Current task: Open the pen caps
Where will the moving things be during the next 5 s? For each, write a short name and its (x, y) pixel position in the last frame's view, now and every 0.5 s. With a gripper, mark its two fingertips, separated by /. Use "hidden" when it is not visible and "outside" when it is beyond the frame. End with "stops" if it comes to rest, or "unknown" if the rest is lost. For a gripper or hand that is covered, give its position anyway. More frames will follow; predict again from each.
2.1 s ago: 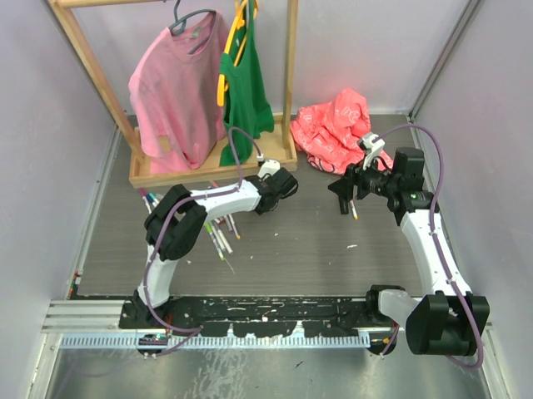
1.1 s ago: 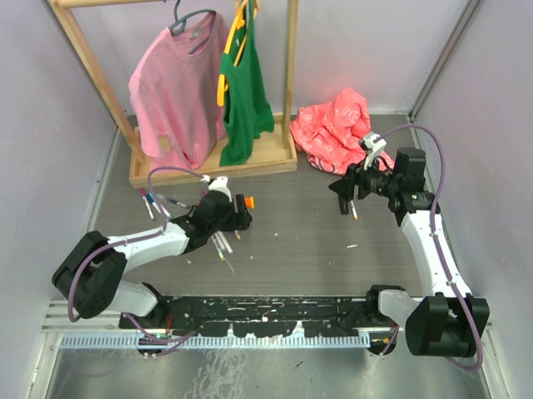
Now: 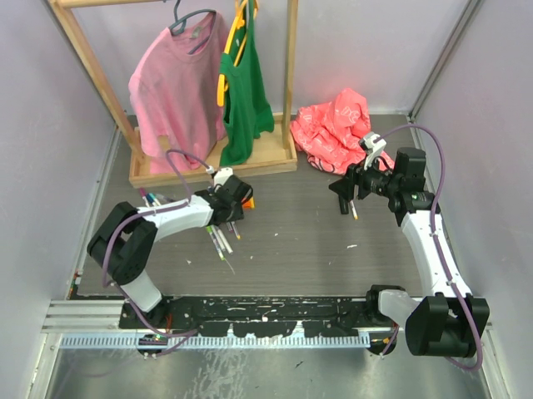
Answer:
white pen with yellow end: (233, 224) (233, 224) (234, 224) (233, 224) (234, 224) (248, 215) (267, 206) (282, 204) (298, 201) (302, 201) (303, 201)
yellow pen cap: hidden hidden hidden hidden (233, 199) (246, 189) (264, 180) (280, 177) (296, 174) stops
robot's left gripper: (226, 215)/(237, 213) (227, 216)/(236, 214) (229, 217)/(236, 216) (231, 218)/(234, 218) (232, 214)/(235, 214) (245, 207)/(247, 207) (272, 194)/(274, 194) (294, 190)/(295, 190) (301, 189)/(303, 190) (293, 186)/(304, 191) (275, 174)/(295, 177)
robot's right gripper: (330, 186)/(342, 177) (330, 186)/(342, 177) (330, 186)/(342, 177) (330, 186)/(342, 177) (330, 186)/(341, 178) (320, 195)/(329, 184) (305, 207)/(308, 194) (298, 212)/(299, 200) (295, 210)/(296, 202) (295, 210)/(296, 208) (297, 208)/(297, 207)

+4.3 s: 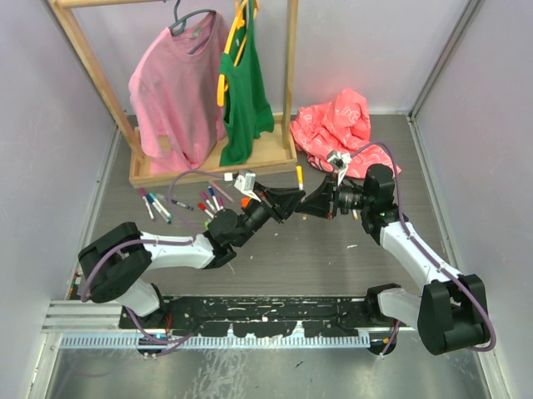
white pen with yellow end: (302, 200) (303, 201) (303, 201) (305, 200) (304, 201) (303, 202) (303, 209) (304, 208) (304, 200) (305, 194) (311, 193)
yellow pen cap: (300, 173) (299, 175) (299, 176) (301, 175) (299, 175) (298, 177) (297, 184) (297, 182) (295, 174) (270, 167) (238, 165)
robot's left gripper: (301, 189)/(304, 191) (276, 183)/(294, 187) (275, 179)/(294, 180) (286, 179)/(302, 180) (289, 178)/(303, 178) (299, 177)/(304, 177) (302, 182)/(304, 182) (301, 179)/(303, 179) (299, 172)/(300, 172) (239, 111)/(240, 111) (246, 167)/(247, 167)
robot's right gripper: (295, 207)/(295, 207) (296, 208)/(296, 207) (297, 209)/(298, 208) (298, 208)/(299, 206) (297, 209)/(298, 207) (296, 211)/(297, 209) (295, 210)/(298, 203) (296, 206)/(297, 203) (294, 203)/(295, 201) (290, 211)/(291, 209) (306, 198)/(308, 196)

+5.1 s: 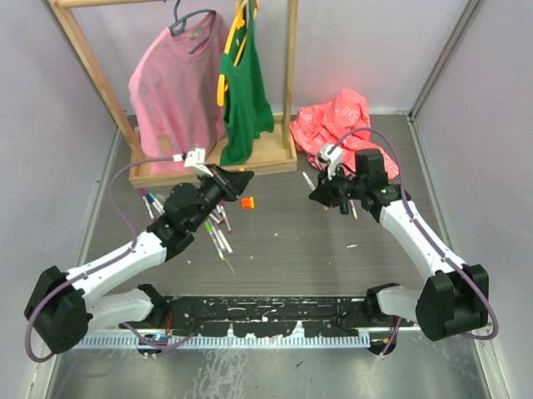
white pen with yellow end: (315, 191) (324, 189) (333, 186) (333, 186) (333, 186) (333, 186) (346, 187) (358, 191) (361, 198) (360, 203) (359, 205)
yellow pen cap: (242, 170) hidden hidden hidden hidden hidden hidden (260, 206) stops
robot's left gripper: (250, 172)/(251, 172) (266, 209)/(268, 209) (265, 207)/(267, 207) (260, 205)/(262, 205) (256, 205)/(261, 205) (256, 205)/(261, 205) (254, 201)/(264, 202) (240, 213)/(260, 214) (234, 209)/(256, 210) stops
robot's right gripper: (311, 196)/(313, 193) (329, 189)/(331, 188) (329, 189)/(332, 188) (329, 189)/(332, 188) (329, 189)/(332, 188) (329, 190)/(332, 188) (341, 188)/(344, 187) (356, 197)/(359, 196) (359, 204)/(361, 204) (357, 209)/(361, 208) (356, 209)/(362, 208)

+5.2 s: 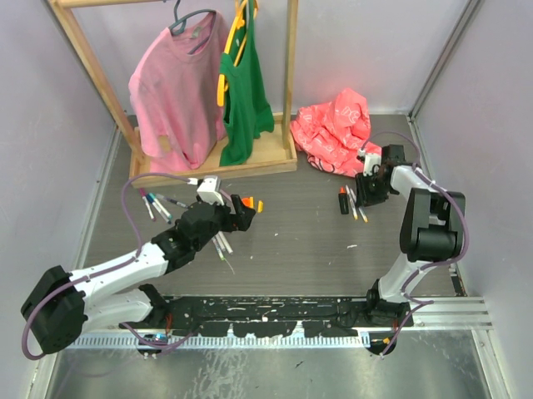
robot's left gripper: (231, 208)/(254, 210) (231, 211)/(254, 212) (224, 212)/(249, 213) (217, 219)/(242, 220) (220, 219)/(240, 219) (224, 213)/(237, 213) (224, 213)/(235, 213) (223, 214)/(235, 213) (225, 216)/(233, 215) stops
robot's right gripper: (357, 206)/(364, 205) (358, 200)/(365, 199) (346, 178)/(353, 174) (333, 184)/(339, 179) stops

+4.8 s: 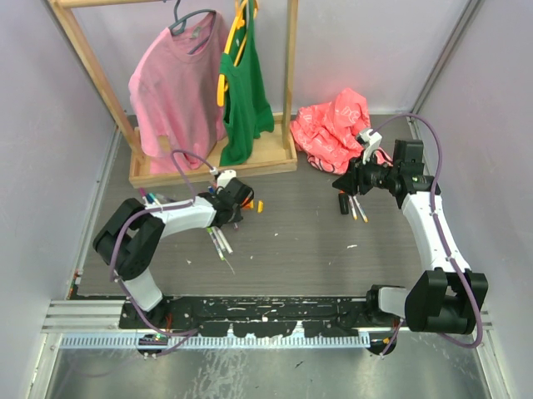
white pen with magenta end: (231, 217) (229, 218) (232, 217) (248, 213) (270, 210) (290, 211) (304, 211) (307, 211) stops
magenta pen cap: hidden hidden (235, 195) (250, 189) (272, 184) (291, 185) (304, 186) (307, 186) (307, 187) (305, 187) (302, 189)
robot's left gripper: (228, 216)/(233, 215) (227, 217)/(230, 217) (225, 217)/(228, 217) (244, 209)/(246, 210) (276, 209)/(277, 210) (296, 208)/(297, 210) (304, 210)/(306, 211) (307, 209)/(309, 211) (308, 209)/(310, 211) (291, 212)/(308, 225) (265, 188)/(280, 202)
robot's right gripper: (334, 184)/(340, 179) (334, 184)/(340, 179) (332, 184)/(339, 179) (320, 195)/(325, 188) (307, 205)/(308, 191) (305, 213)/(304, 196) (304, 212)/(303, 197) (303, 208)/(303, 202) (303, 205)/(303, 203) (302, 204)/(302, 202) (302, 208)/(302, 206)

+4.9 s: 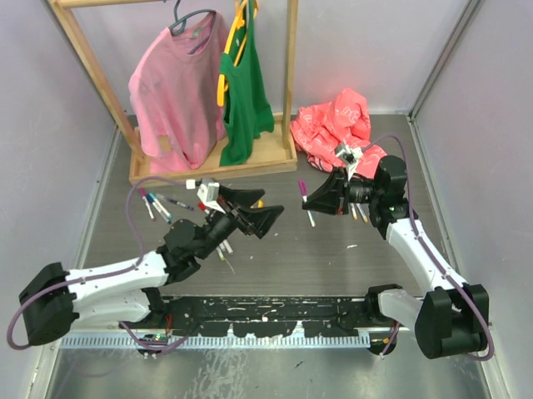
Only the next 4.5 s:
white pen with magenta end: (309, 211) (308, 216) (307, 221) (307, 223) (301, 217) (300, 216) (296, 215) (301, 207) (337, 189) (367, 186)
magenta pen cap: (302, 188) (300, 193) (298, 198) hidden hidden hidden hidden hidden hidden hidden
robot's left gripper: (265, 191)/(282, 205) (281, 192)/(293, 201) (302, 197)/(306, 199) (308, 197)/(309, 197) (298, 190)/(299, 191) (302, 193)/(303, 194) (276, 168)/(278, 168) (224, 144)/(225, 146) (242, 199)/(244, 199) (249, 213)/(251, 213)
robot's right gripper: (302, 205)/(302, 203) (301, 215)/(301, 213) (300, 217)/(299, 215) (300, 218)/(300, 216) (298, 221)/(297, 213) (294, 222)/(294, 216) (288, 216)/(288, 215) (292, 218)/(293, 216) (332, 193)/(334, 191) (367, 188)/(370, 188)

